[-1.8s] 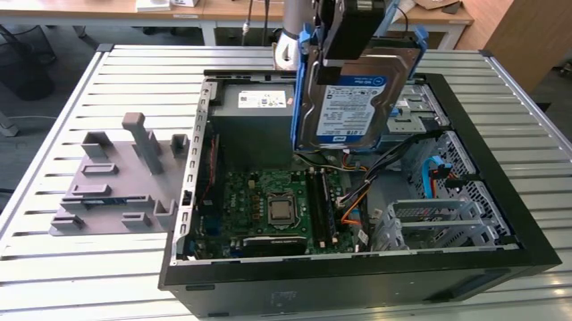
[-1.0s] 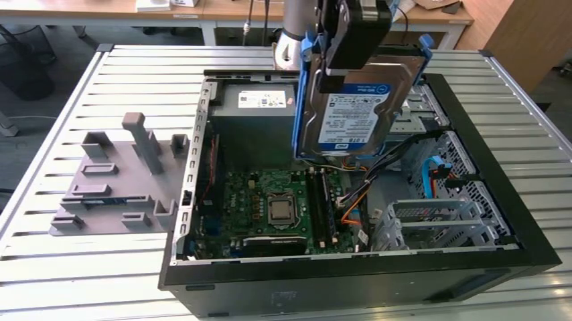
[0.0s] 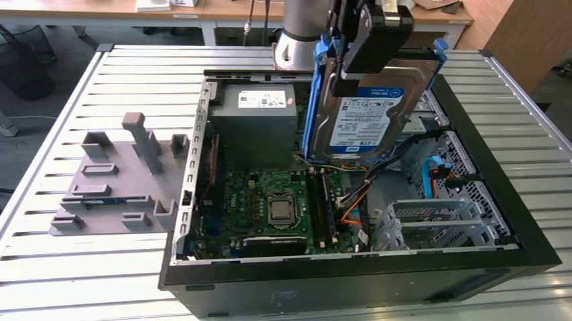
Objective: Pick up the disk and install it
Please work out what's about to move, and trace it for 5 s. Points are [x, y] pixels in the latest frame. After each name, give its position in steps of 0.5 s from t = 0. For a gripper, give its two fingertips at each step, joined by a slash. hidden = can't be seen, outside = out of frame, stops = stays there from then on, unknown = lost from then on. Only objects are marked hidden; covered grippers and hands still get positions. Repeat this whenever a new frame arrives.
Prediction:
hard drive in blue caddy: [367, 108] [371, 112] [374, 116] [378, 121] [380, 123] [380, 123] [381, 126] [382, 131] [386, 135] [390, 138] [396, 145]
black robot gripper: [343, 92]/[341, 79] [347, 98]/[344, 85] [350, 104]/[347, 91] [354, 110]/[350, 96] [356, 113]/[352, 100] [356, 113]/[352, 100] [356, 116]/[353, 103] [357, 121]/[354, 108] [361, 126]/[357, 112] [364, 130]/[360, 116] [370, 137]/[366, 123]

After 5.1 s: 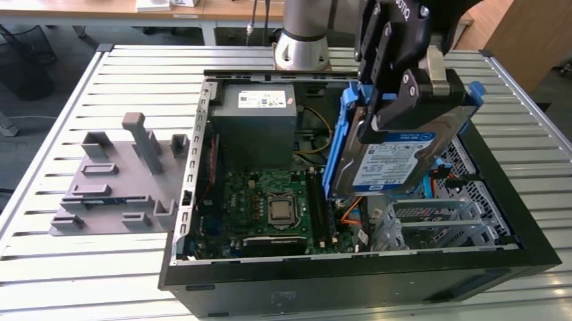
hard drive in blue caddy: [397, 146] [404, 151] [414, 154] [419, 158] [421, 158] [424, 159] [430, 163] [436, 167] [444, 169] [454, 169] [458, 170]
black robot gripper: [372, 139]/[367, 125] [380, 144]/[375, 130] [390, 148]/[384, 134] [394, 152]/[389, 137] [396, 152]/[390, 138] [399, 154]/[394, 140] [405, 157]/[399, 143] [411, 161]/[404, 147] [420, 163]/[413, 149] [430, 164]/[424, 150] [435, 164]/[428, 150]

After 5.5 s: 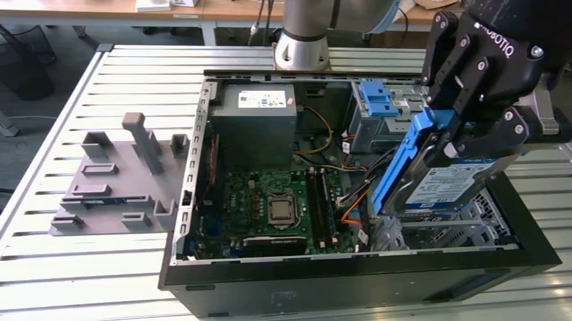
hard drive in blue caddy: [460, 170] [470, 170] [476, 171] [481, 171] [483, 172] [485, 174] [487, 175] [487, 176] [486, 177] stops
black robot gripper: [437, 164]/[431, 150] [447, 164]/[440, 150] [454, 165]/[447, 150] [459, 166]/[452, 152] [462, 167]/[455, 153] [465, 168]/[458, 154] [468, 169]/[460, 155] [469, 170]/[461, 156] [467, 171]/[460, 157] stops

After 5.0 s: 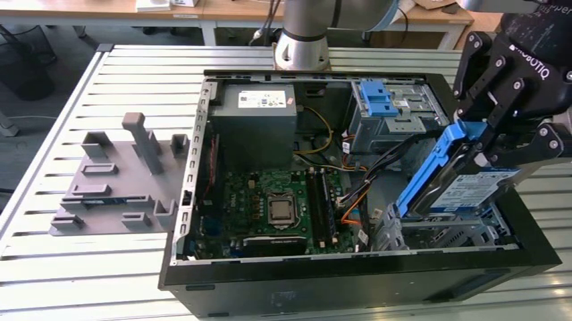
hard drive in blue caddy: [483, 179] [481, 181] [479, 183] [478, 184] [477, 186] [475, 188] [474, 189] [473, 190] stops
black robot gripper: [464, 172]/[457, 159] [462, 174]/[454, 160] [460, 175]/[453, 162] [458, 177]/[451, 164] [457, 179]/[450, 165] [456, 180]/[448, 167] [454, 182]/[447, 168] [453, 183]/[446, 170] [452, 184]/[445, 171] stops

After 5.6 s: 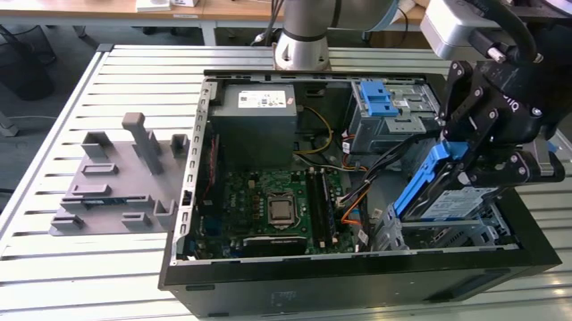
hard drive in blue caddy: [469, 193] [469, 195] [468, 196] [467, 197] [467, 198] [466, 198] [465, 199] stops
black robot gripper: [449, 188]/[442, 175] [448, 189]/[441, 176] [447, 190]/[440, 177] [446, 191]/[439, 178] [445, 192]/[438, 179] [445, 193]/[437, 180] [444, 194]/[436, 181] stops

